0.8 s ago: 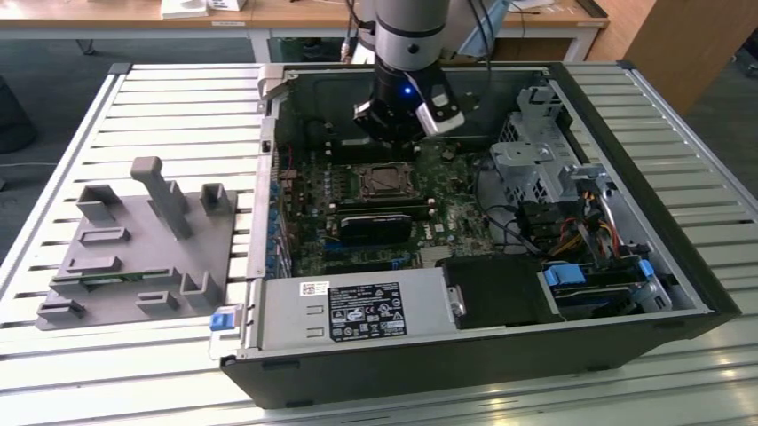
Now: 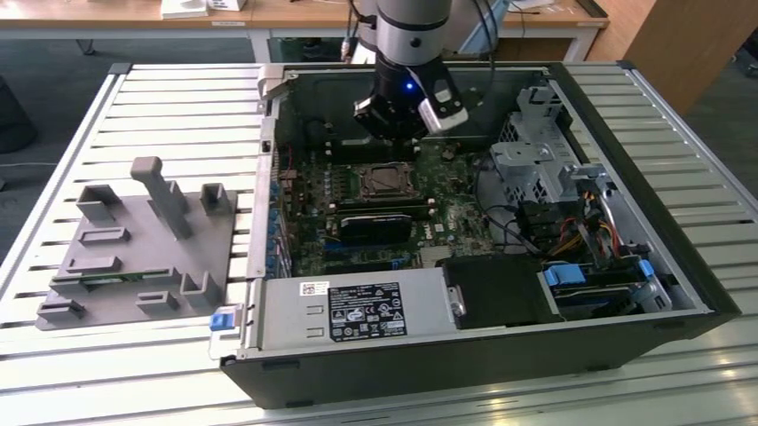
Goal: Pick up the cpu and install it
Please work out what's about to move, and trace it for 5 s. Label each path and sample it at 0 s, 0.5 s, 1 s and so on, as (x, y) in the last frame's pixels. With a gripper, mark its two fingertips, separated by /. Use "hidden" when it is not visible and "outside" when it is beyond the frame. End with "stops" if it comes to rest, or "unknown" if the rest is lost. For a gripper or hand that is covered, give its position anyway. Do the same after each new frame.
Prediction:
gripper: (396, 163)/(395, 163) (397, 169)/(397, 169) (399, 179)/(398, 179) (398, 183)/(397, 183) (398, 187)/(398, 187) (394, 190)/(394, 190) (383, 195)/(382, 195) (381, 198)/(381, 198) stops

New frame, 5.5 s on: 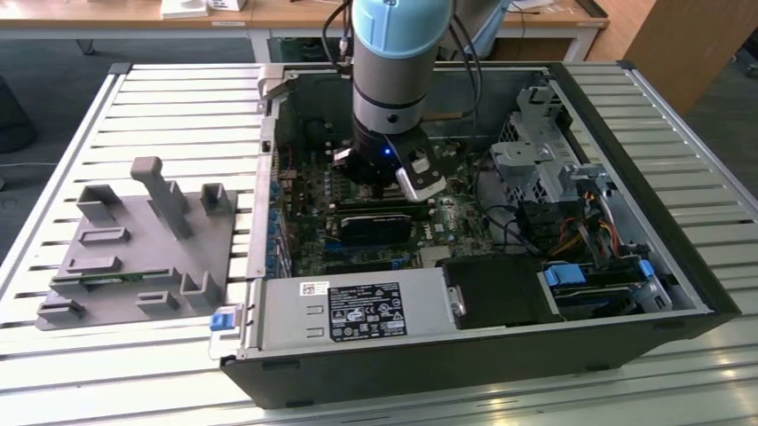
gripper: (378, 202)/(377, 202) (377, 205)/(376, 205) (370, 206)/(370, 206) (368, 205)/(368, 205) (366, 204)/(365, 204) (364, 204)/(364, 204) (364, 203)/(363, 203) (361, 202)/(361, 202) (359, 203)/(359, 203) (359, 201)/(358, 201) (359, 195)/(358, 195)

